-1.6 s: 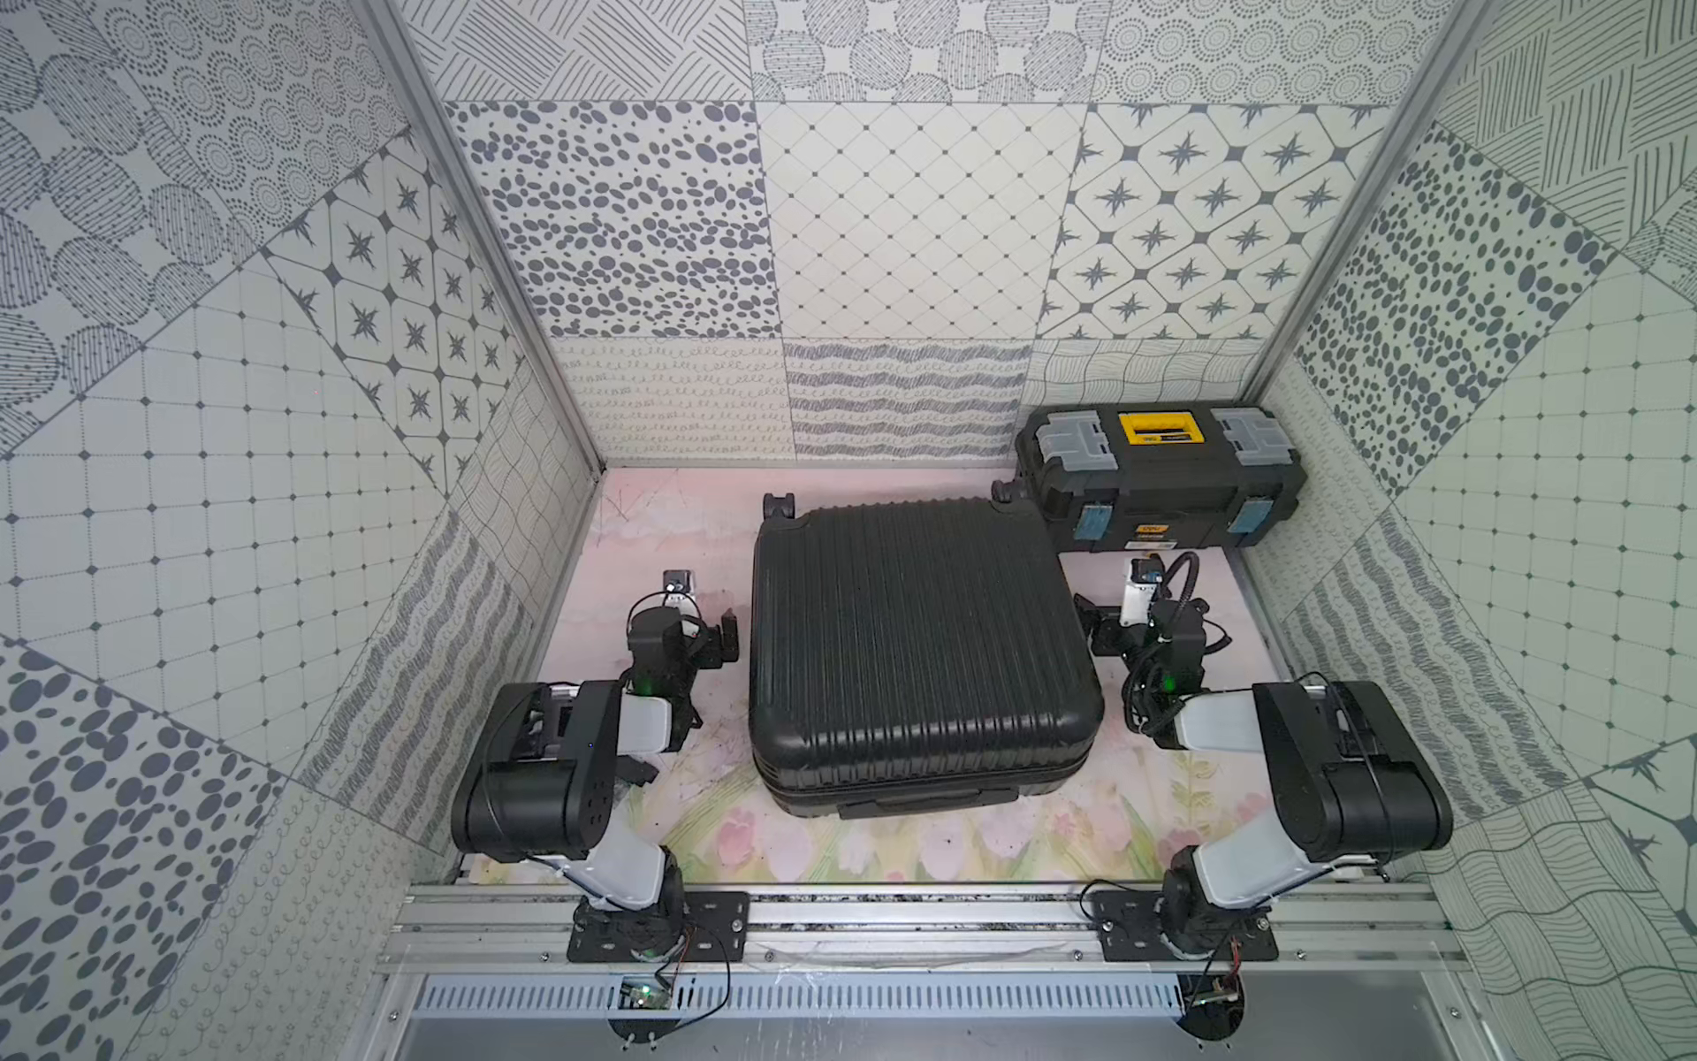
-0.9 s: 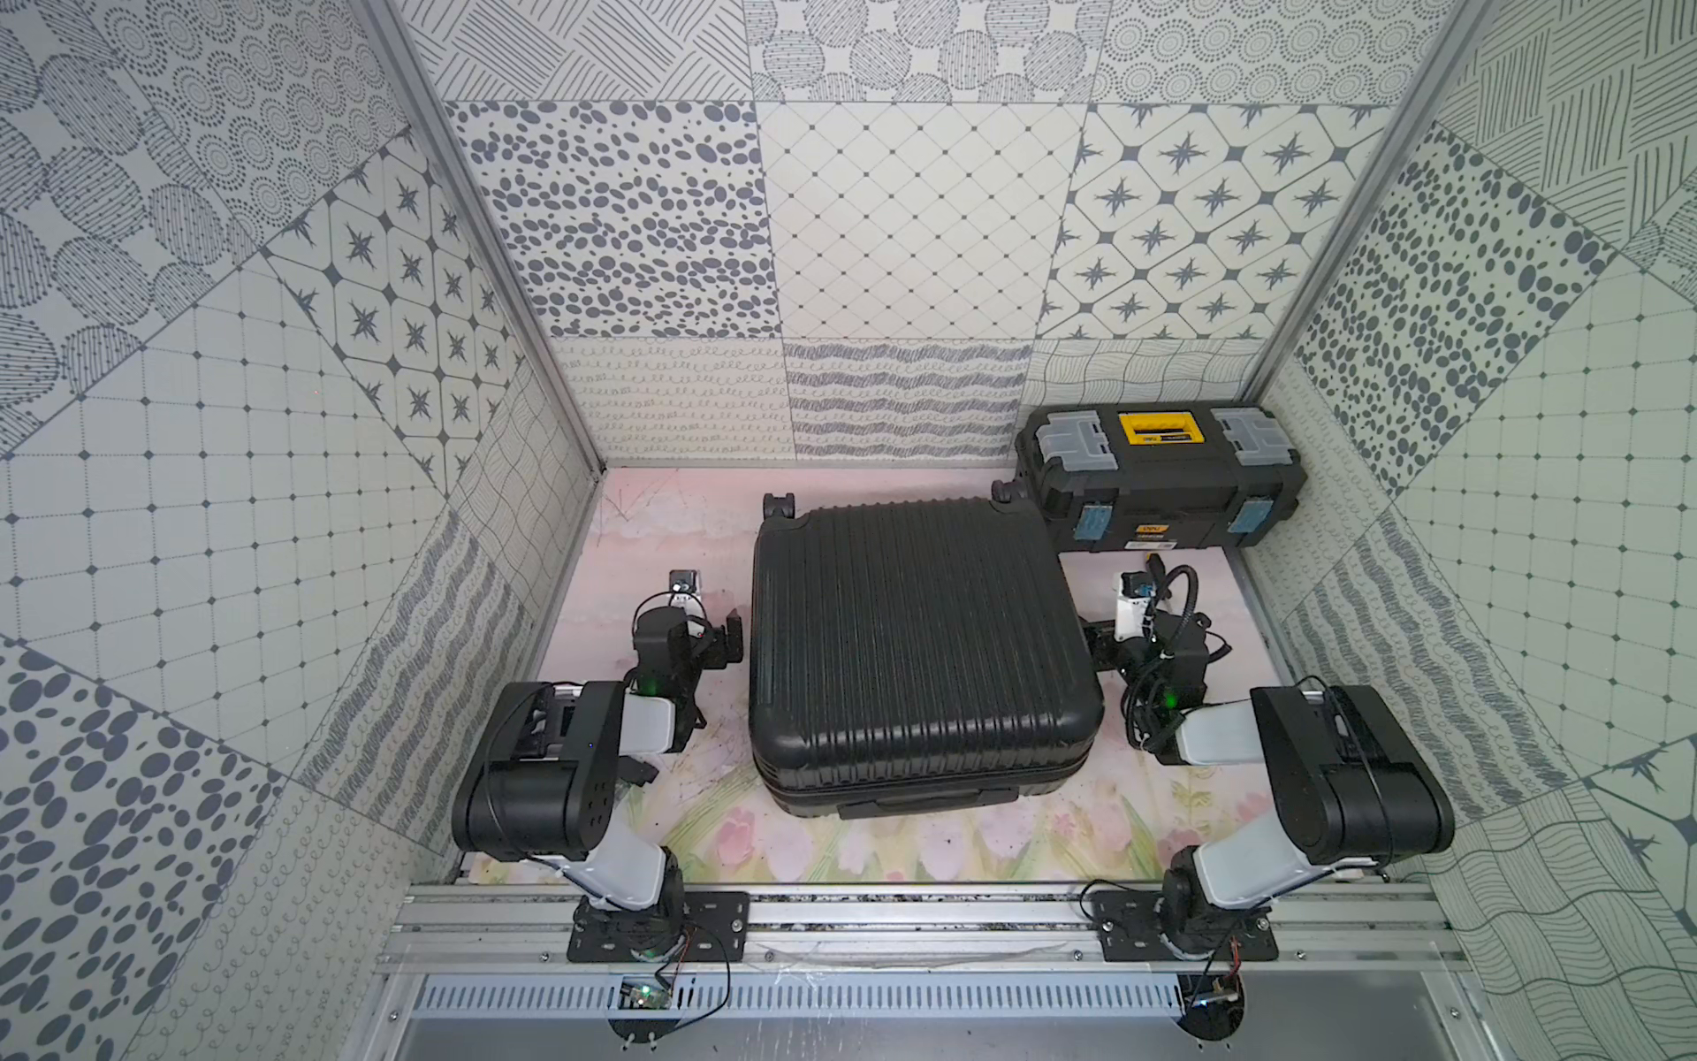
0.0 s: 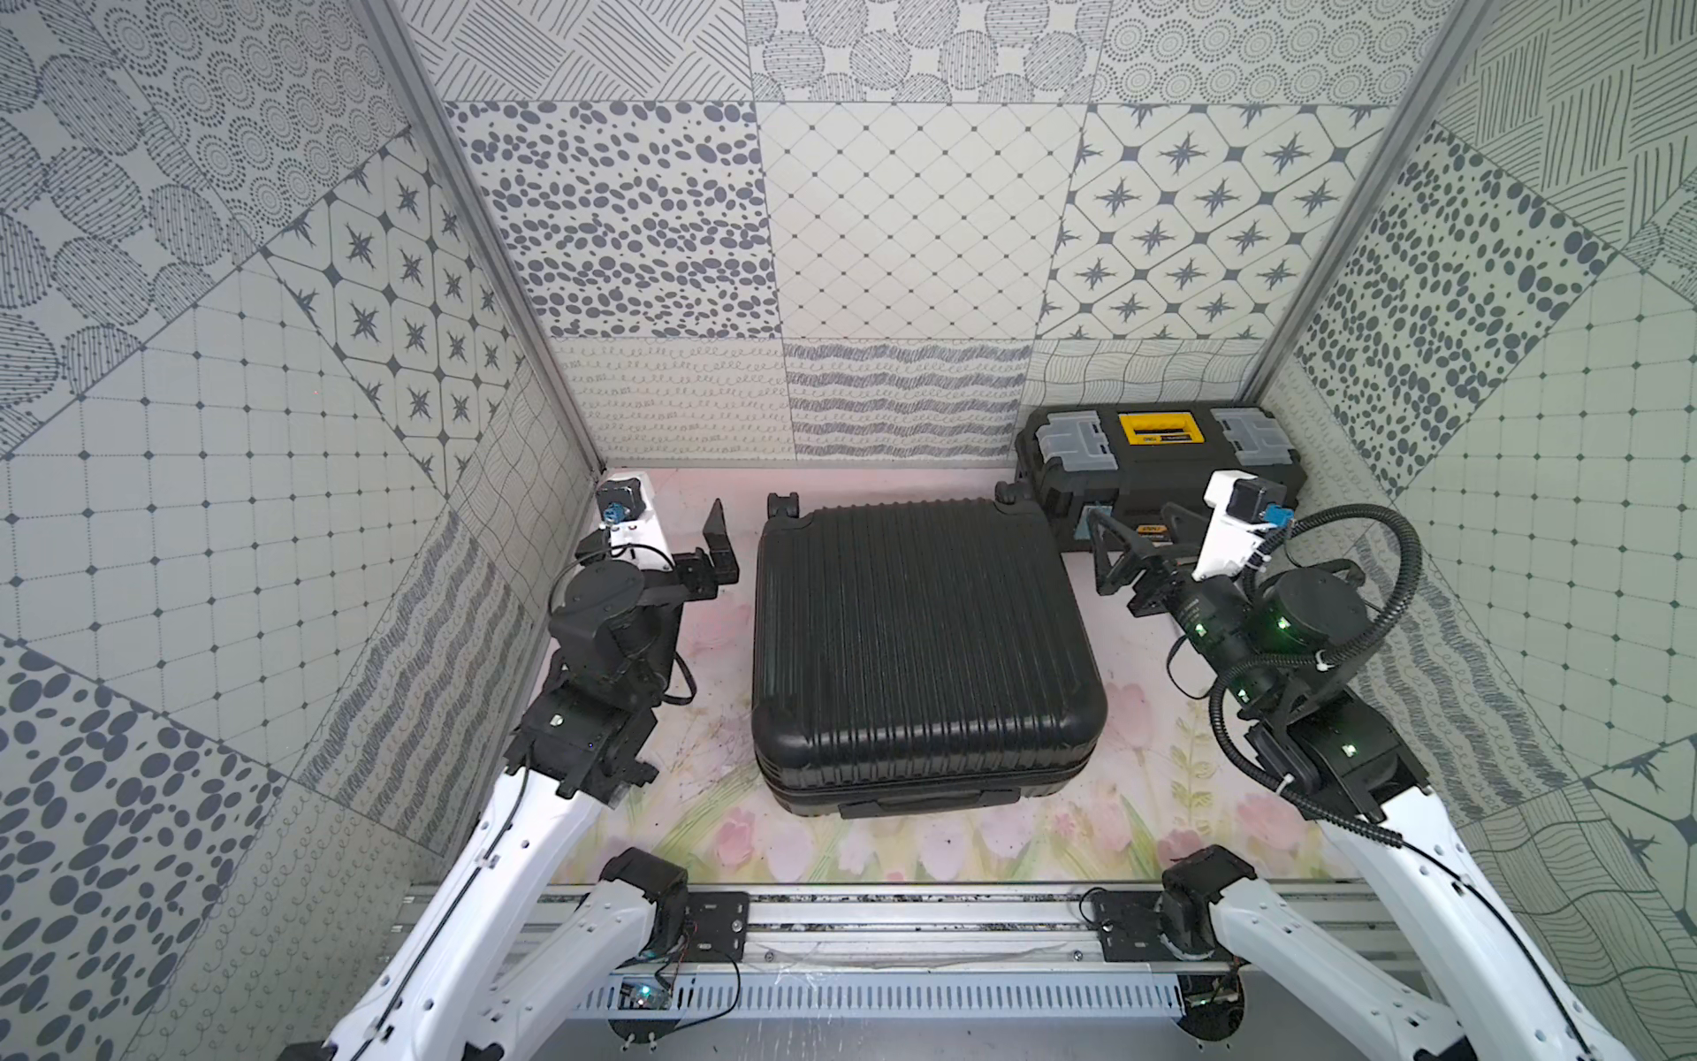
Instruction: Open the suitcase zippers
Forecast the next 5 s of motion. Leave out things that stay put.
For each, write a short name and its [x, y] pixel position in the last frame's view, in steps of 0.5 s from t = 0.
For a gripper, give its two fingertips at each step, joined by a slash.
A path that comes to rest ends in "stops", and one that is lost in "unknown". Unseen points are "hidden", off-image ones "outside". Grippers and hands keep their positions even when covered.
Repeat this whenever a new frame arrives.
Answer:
black hard-shell suitcase: [920, 653] [914, 654] [909, 655] [914, 654] [927, 648] [894, 640] [862, 632] [848, 628] [848, 626] [867, 573] [870, 570]
robot's left gripper: [633, 511]/[720, 504] [701, 590]/[775, 581] [675, 679]/[751, 664] [683, 705]/[756, 684] [757, 701]/[814, 677] [784, 748]/[827, 717] [718, 667]/[783, 656] [695, 544]/[764, 524] [708, 547]/[757, 513] [758, 623]/[801, 590] [794, 705]/[841, 689]
robot's right gripper: [1089, 515]/[1159, 509] [1017, 562]/[1073, 575] [876, 490]/[918, 497] [1013, 492]/[1073, 508] [993, 526]/[1043, 545] [855, 471]/[901, 471] [981, 526]/[1044, 530] [953, 643]/[1003, 660] [930, 620]/[974, 651] [934, 464]/[983, 486] [1000, 554]/[1046, 560]

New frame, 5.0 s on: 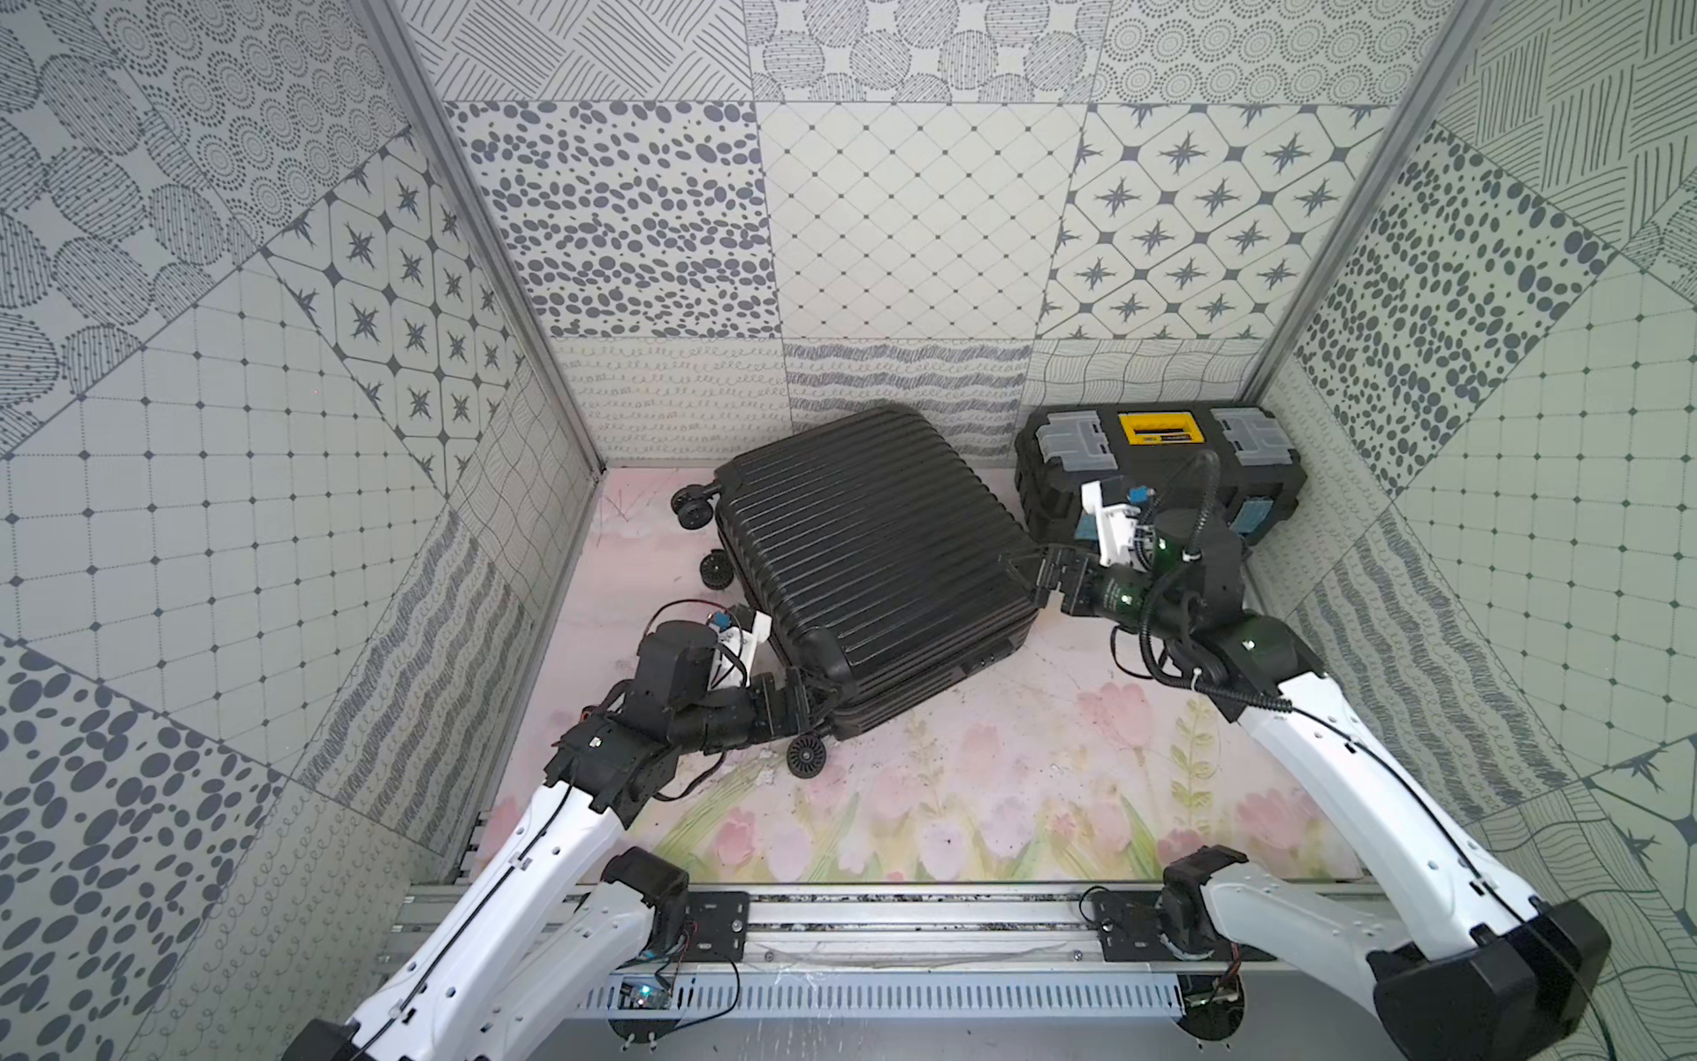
robot's left gripper: [794, 705]/[841, 689] [848, 724]/[902, 727] [893, 743]/[954, 776] [829, 739]/[871, 775] [856, 719]/[885, 750] [860, 685]/[884, 705] [863, 683]/[879, 695] [863, 692]/[878, 704] stops
robot's right gripper: [1001, 555]/[1047, 561] [1017, 615]/[1058, 617] [1030, 634]/[1081, 630] [1043, 643]/[1094, 626] [998, 665]/[1045, 624] [1004, 663]/[1053, 623] [1003, 668]/[1050, 630] stops

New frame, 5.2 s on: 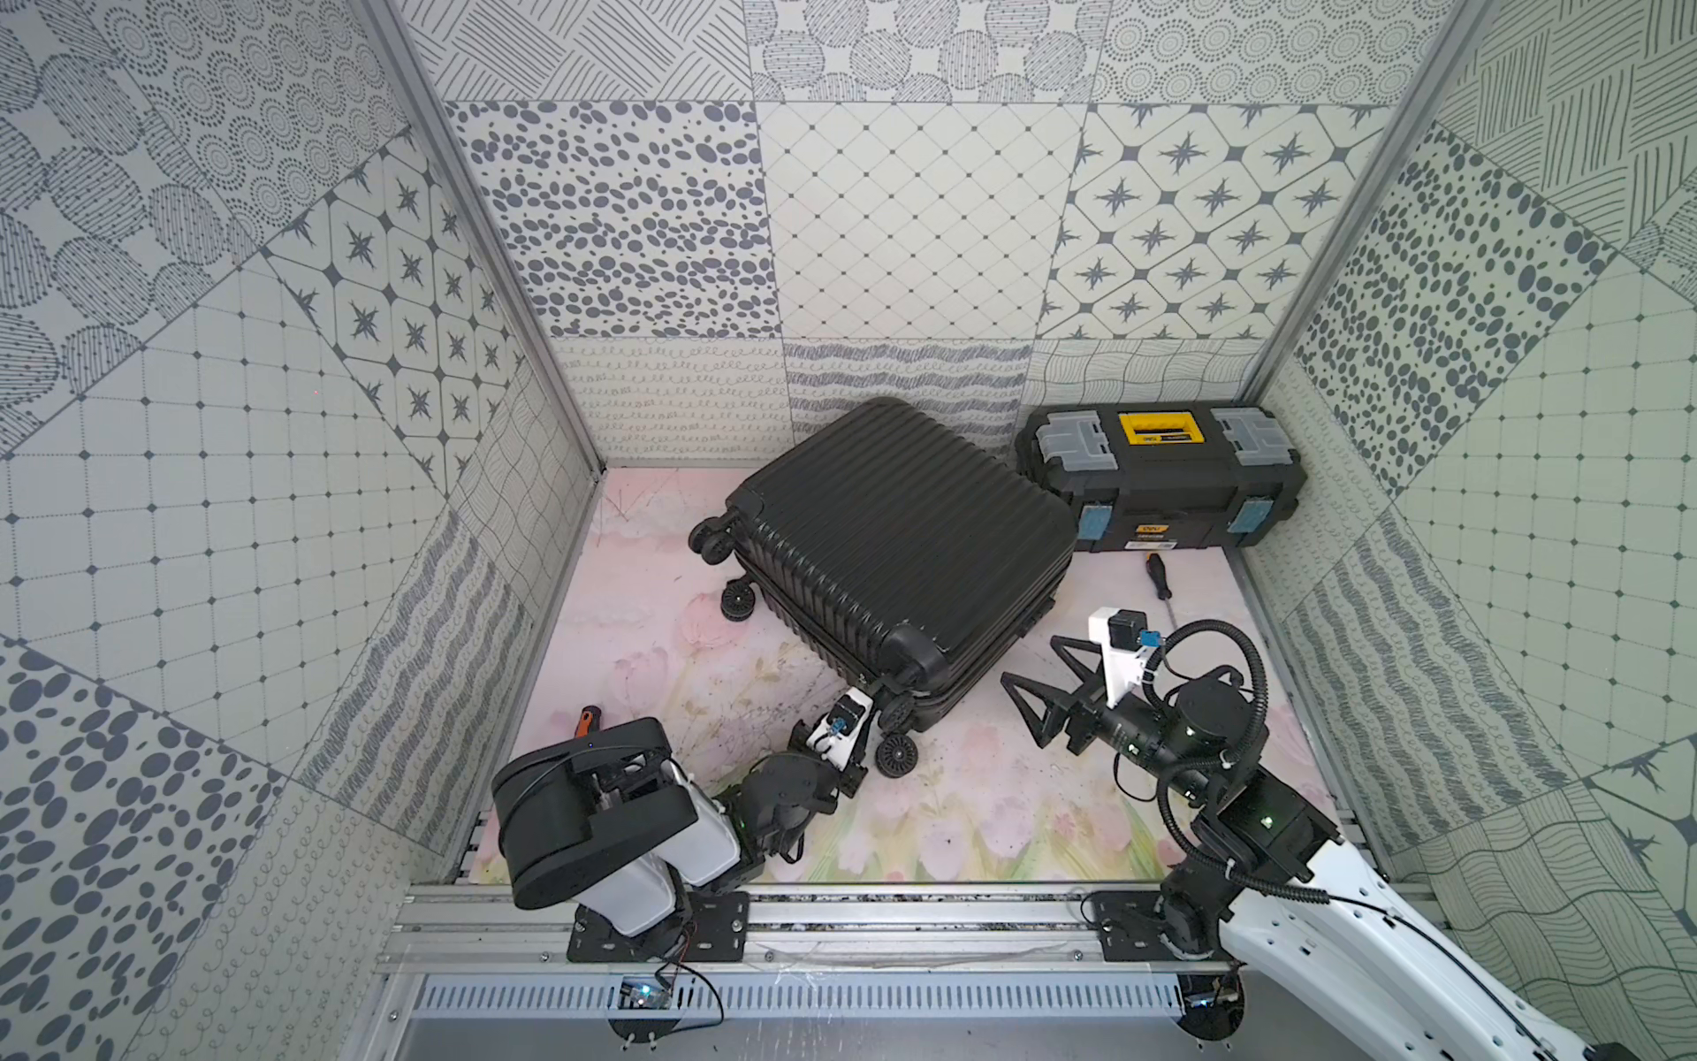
robot's left gripper: [863, 701]/[876, 711] [872, 692]/[884, 700] [881, 693]/[882, 694] [890, 717]/[891, 718] [907, 740]/[908, 742] [872, 719]/[886, 732] [850, 705]/[872, 721] [870, 697]/[872, 698] [872, 700]/[873, 702] [879, 708]/[881, 709] [888, 702]/[889, 703]
robot's right gripper: [1001, 677]/[1047, 643] [999, 680]/[1043, 646] [969, 702]/[1010, 658] [941, 699]/[942, 698] [887, 706]/[888, 705] [923, 692]/[931, 684] [936, 697]/[948, 684] [935, 709]/[947, 696] [914, 695]/[927, 683] [885, 692]/[898, 679] [872, 702]/[898, 674]

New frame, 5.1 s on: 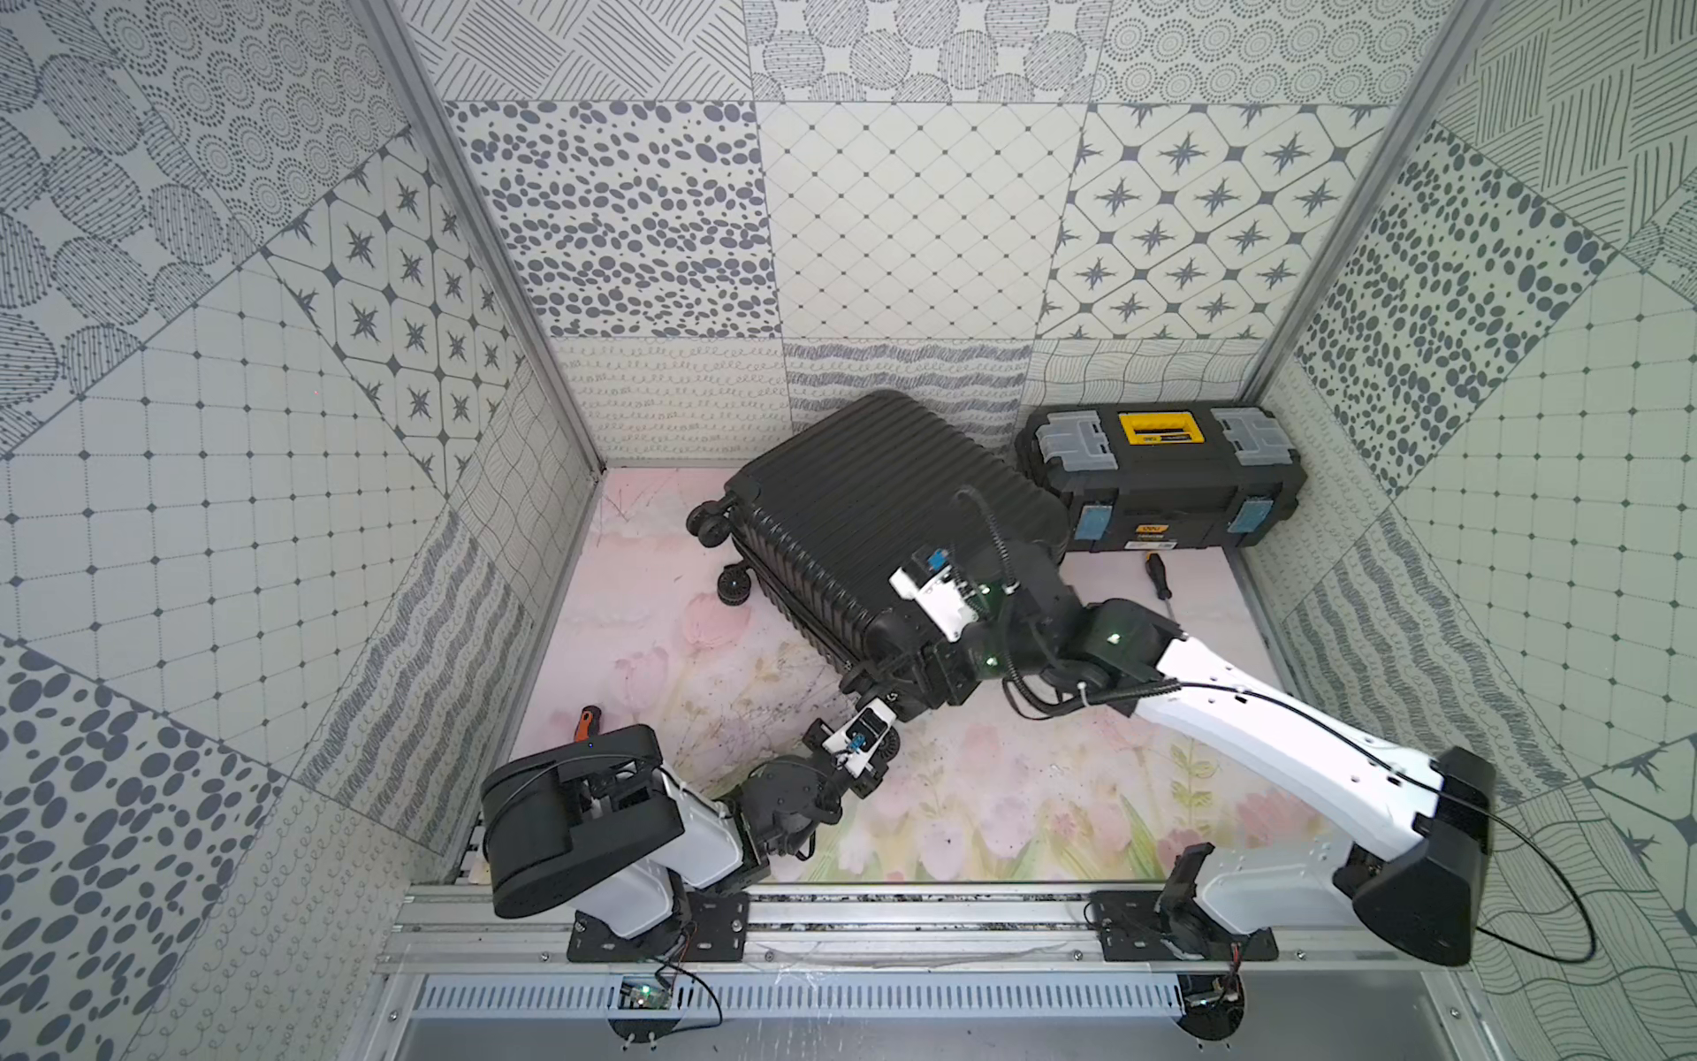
black hard-shell suitcase: [891, 554] [891, 554] [891, 554] [891, 554] [893, 553] [896, 552] [894, 554] [892, 555] [890, 556] [881, 566] [864, 587]
robot's left gripper: [890, 703]/[891, 705] [889, 704]/[892, 708] [890, 681]/[921, 708] [811, 655]/[866, 685] [848, 685]/[892, 715] [890, 680]/[911, 695] [915, 685]/[939, 697] [932, 687]/[958, 697] [928, 684]/[954, 693] [901, 698]/[927, 709] [843, 752]/[868, 767]
robot's right gripper: [884, 672]/[913, 647] [999, 527]/[1041, 533] [1021, 599]/[1068, 595] [1004, 669]/[1051, 650] [949, 740]/[985, 704] [910, 740]/[950, 701] [932, 712]/[980, 686] [949, 704]/[973, 693] [959, 708]/[961, 707] [1023, 660]/[1025, 659] [1050, 599]/[1051, 599]

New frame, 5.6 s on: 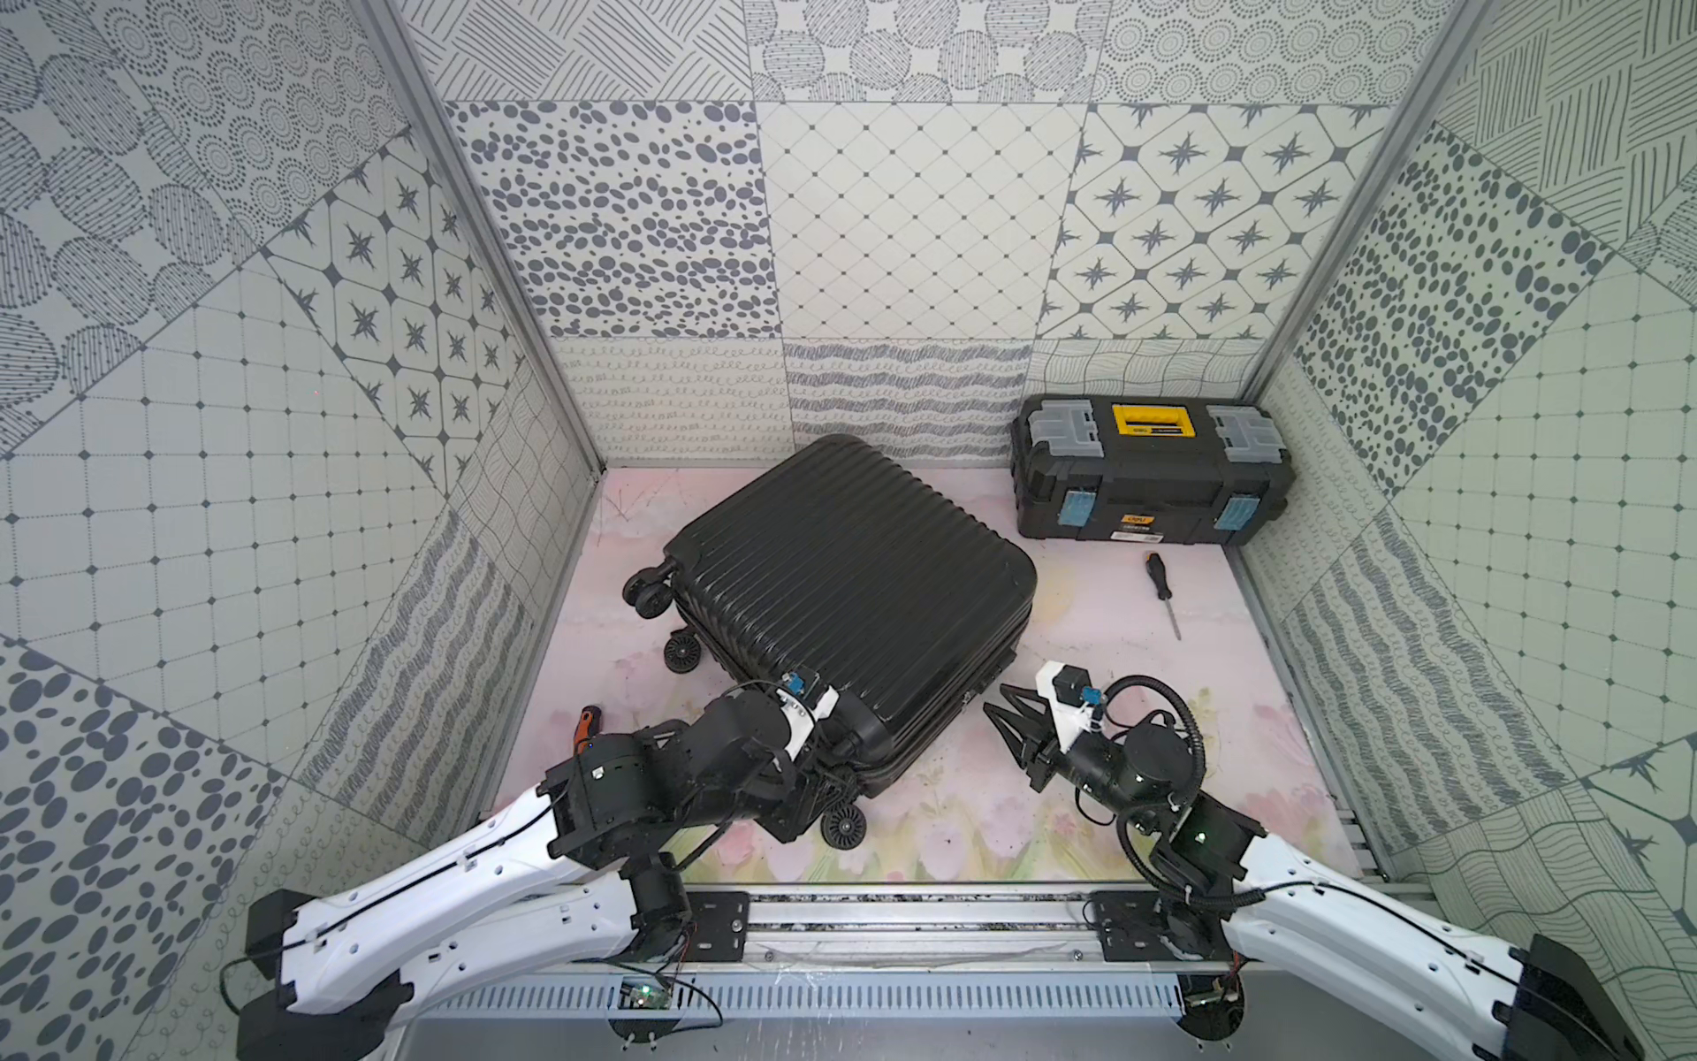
robot's left gripper: [817, 769]/[841, 785] [802, 778]/[826, 795] [799, 779]/[822, 796] [792, 781]/[815, 798] [783, 782]/[816, 803] [677, 714]/[732, 710] [659, 676]/[688, 654] [670, 538]/[705, 517] [814, 490]/[854, 486] [994, 596]/[1042, 608] [1003, 612]/[1049, 625]
robot's right gripper: [984, 707]/[1000, 690] [953, 752]/[970, 727] [934, 730]/[946, 714] [963, 699]/[965, 698] [1007, 644]/[1009, 643] [1028, 666]/[1030, 665] [1042, 709]/[1044, 708] [964, 750]/[965, 748] [925, 748]/[927, 747] [942, 749]/[944, 748] [972, 737]/[974, 736]

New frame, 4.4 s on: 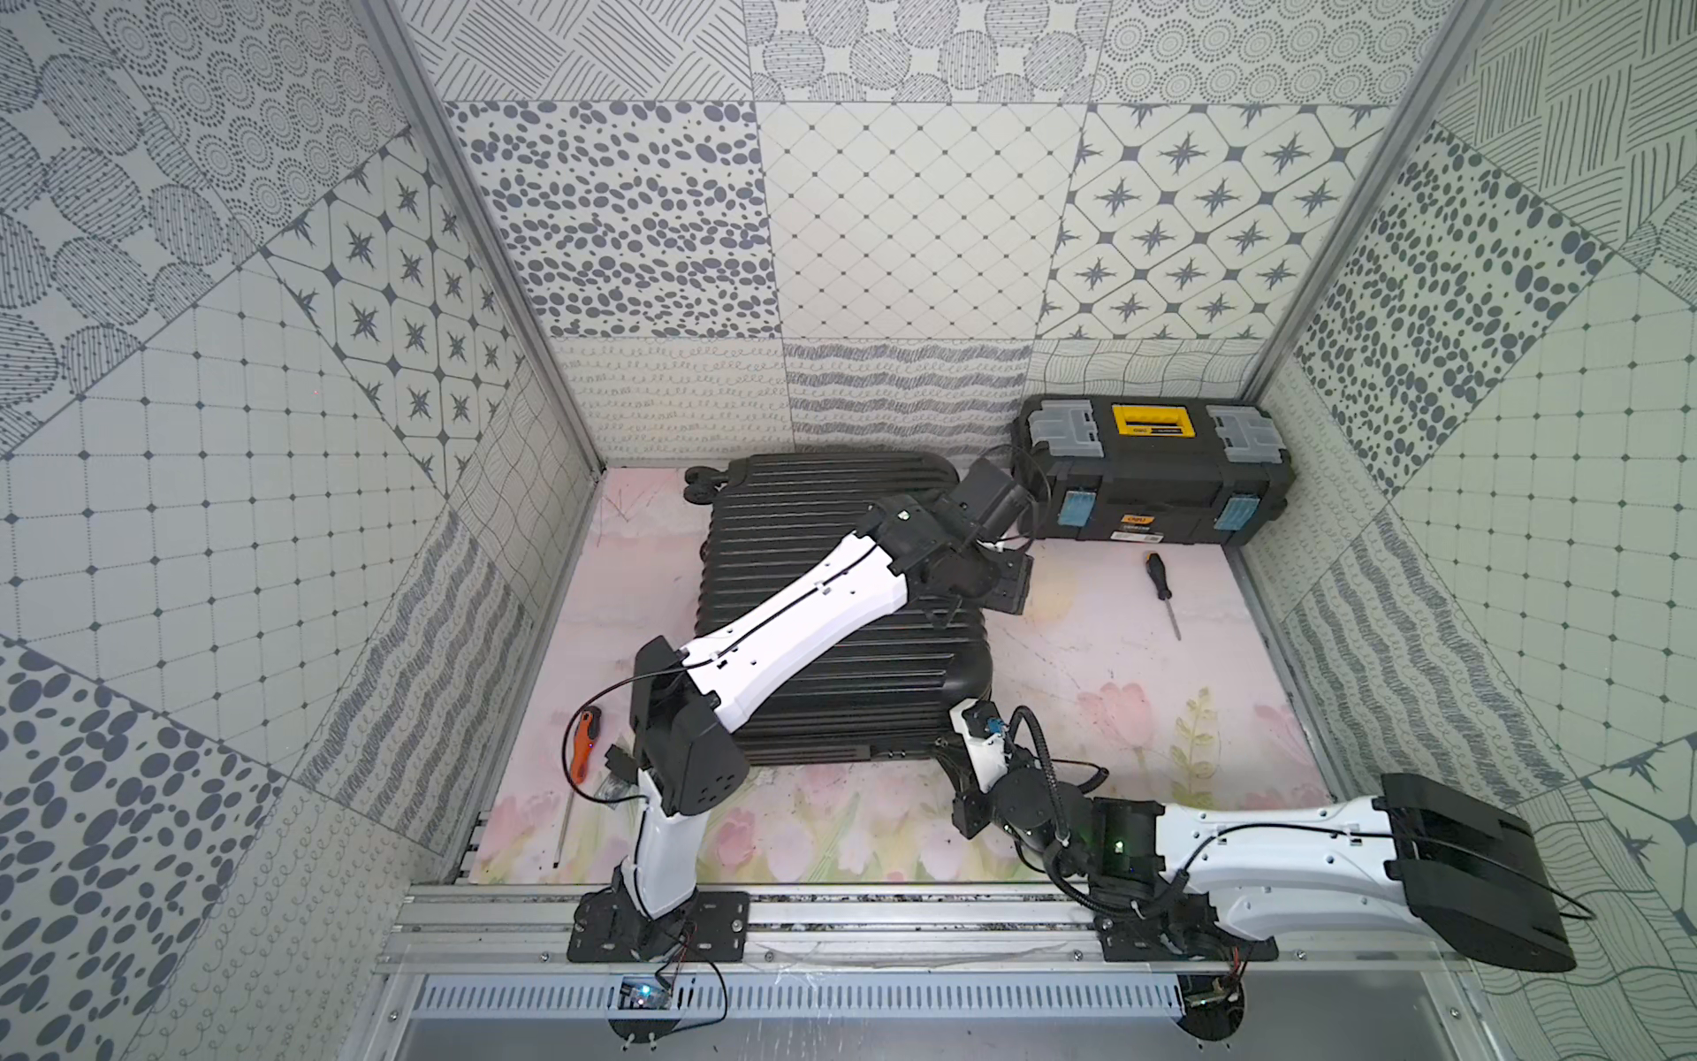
robot's left gripper: [982, 582]/[1028, 591] [1003, 612]/[1050, 625] [996, 606]/[1038, 617] [976, 607]/[1026, 618] [788, 685]/[858, 677] [648, 798]/[702, 738] [661, 801]/[697, 726] [693, 771]/[711, 696] [705, 749]/[710, 706] [701, 731]/[703, 696] [700, 730]/[703, 694]
robot's right gripper: [936, 749]/[938, 747] [965, 742]/[967, 741] [982, 718]/[983, 717] [994, 700]/[996, 699] [1013, 684]/[1015, 683] stops

